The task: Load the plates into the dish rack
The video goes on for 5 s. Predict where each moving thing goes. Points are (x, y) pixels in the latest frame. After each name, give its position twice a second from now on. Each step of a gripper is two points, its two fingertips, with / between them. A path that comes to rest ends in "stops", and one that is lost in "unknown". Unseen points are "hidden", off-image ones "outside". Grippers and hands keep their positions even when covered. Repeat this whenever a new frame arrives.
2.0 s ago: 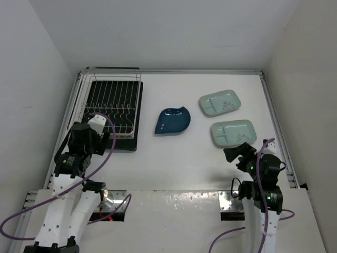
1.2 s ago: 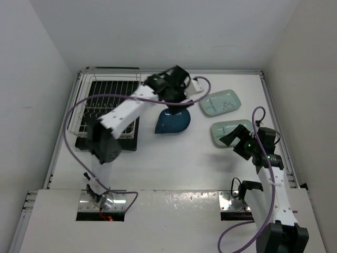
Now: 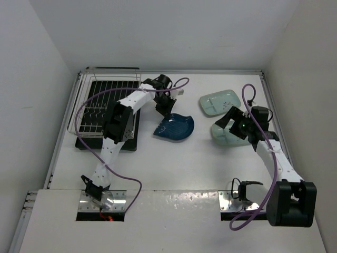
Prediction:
dark blue leaf-shaped plate: (175, 127) (165, 108) (126, 80) (83, 99) (85, 104) hidden hidden hidden hidden (96, 104) (96, 103)
robot's left gripper: (168, 118)/(168, 118) (165, 102)/(165, 102) (100, 61)/(100, 61) (69, 93)/(70, 93) (73, 99)/(73, 99) (79, 105)/(79, 105) (80, 104)/(80, 104) (81, 100)/(81, 100) (82, 101)/(82, 101) stops
robot's right gripper: (217, 122)/(229, 130) (218, 119)/(231, 127) (220, 118)/(233, 126) (220, 121)/(233, 129) (222, 122)/(235, 129) (224, 124)/(237, 131) (224, 127)/(238, 135) (224, 128)/(238, 135) stops

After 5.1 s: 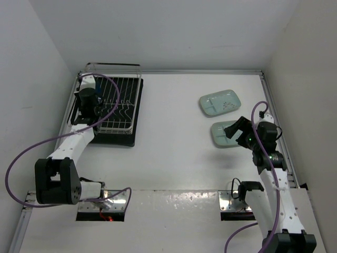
pale green rectangular plate: (234, 133) (234, 133) (234, 133) (234, 133) (234, 133) (234, 133) (232, 132) (224, 126) (200, 115) (173, 106) (144, 90)
robot's left gripper: (83, 100)/(85, 100) (91, 111)/(94, 111) (89, 113)/(92, 113) (87, 114)/(89, 114) (81, 107)/(91, 107) (91, 97)/(103, 98) (106, 99)/(118, 102) (136, 92)/(146, 99) (162, 95)/(170, 103) (162, 105)/(163, 105) (138, 93)/(138, 93)
robot's right gripper: (226, 128)/(240, 136) (226, 128)/(241, 136) (226, 128)/(241, 136) (226, 129)/(241, 136) (226, 129)/(241, 137) (229, 136)/(240, 145) (235, 135)/(238, 139) (238, 136)/(238, 136) (206, 112)/(206, 112) (186, 104)/(186, 104) (171, 93)/(180, 96)

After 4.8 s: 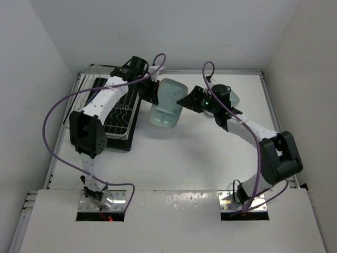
pale green rectangular plate: (168, 103) (122, 81) (104, 102) (101, 103) (100, 107) (99, 109) (99, 108) (99, 108) (102, 110) stops
robot's left gripper: (157, 102)/(157, 102) (106, 78)/(106, 78) (92, 101)/(92, 101) (89, 98)/(89, 98) (90, 104)/(90, 104) (88, 106)/(88, 106) (88, 107)/(88, 107) (88, 108)/(88, 108) (93, 109)/(93, 109) (92, 103)/(97, 104) (85, 84)/(99, 87)
robot's right gripper: (178, 101)/(184, 104) (172, 96)/(181, 99) (174, 101)/(184, 104) (178, 102)/(188, 106) (179, 102)/(190, 106) (180, 102)/(191, 106) (184, 102)/(194, 106) (184, 103)/(195, 107) (187, 102)/(198, 106) stops

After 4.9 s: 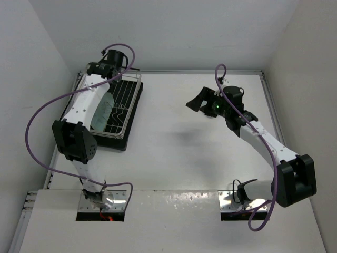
pale green rectangular plate: (102, 111) (101, 109) (103, 109) (107, 109) stops
pale green rectangular plate: (219, 102) (219, 102) (219, 102) (219, 102) (218, 101) (214, 103) (194, 99) (178, 101) (154, 96) (115, 89) (107, 94)
robot's left gripper: (87, 87)/(100, 90) (47, 102)/(57, 101) (53, 121)/(61, 120) (56, 127)/(63, 125) (46, 97)/(60, 95) (88, 78)/(105, 83) (143, 87)/(155, 95) (164, 97)/(167, 100) (150, 96)/(150, 96) (100, 80)/(100, 80) (98, 94)/(99, 94)
robot's right gripper: (188, 103)/(200, 107) (188, 106)/(201, 109) (189, 107)/(201, 110) (197, 107)/(210, 114) (220, 102)/(229, 111) (225, 103)/(225, 103) (211, 101)/(211, 101) (188, 98)/(188, 98) (176, 95)/(183, 98) (177, 94)/(186, 98) (180, 97)/(189, 101)

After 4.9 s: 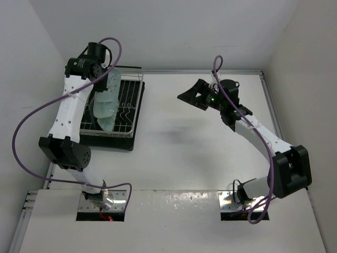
pale green rectangular plate: (107, 93) (109, 99) (111, 104) (114, 108) (116, 110) (116, 110) (115, 110) (117, 110) (118, 110) stops
robot's left gripper: (97, 90)/(97, 90) (99, 97)/(99, 97) (106, 99)/(106, 99) (106, 103)/(106, 103) (109, 104)/(109, 104) (109, 104)/(109, 104) (108, 105)/(108, 105) (108, 105)/(108, 105) (110, 106)/(111, 106) (113, 103)/(113, 103) (108, 98)/(115, 100)
robot's right gripper: (179, 96)/(188, 100) (181, 98)/(190, 102) (182, 99)/(192, 103) (184, 99)/(194, 103) (185, 101)/(195, 105) (186, 102)/(196, 106) (186, 102)/(196, 106) (187, 102)/(197, 107) stops

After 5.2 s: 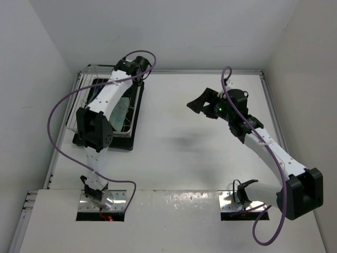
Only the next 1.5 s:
robot's left gripper: (107, 93)/(117, 95) (63, 73)/(87, 72) (31, 121)/(51, 112) (37, 140)/(59, 133)
robot's right gripper: (188, 104)/(200, 108) (190, 104)/(202, 108) (199, 118)/(213, 122) (206, 141)/(220, 146)

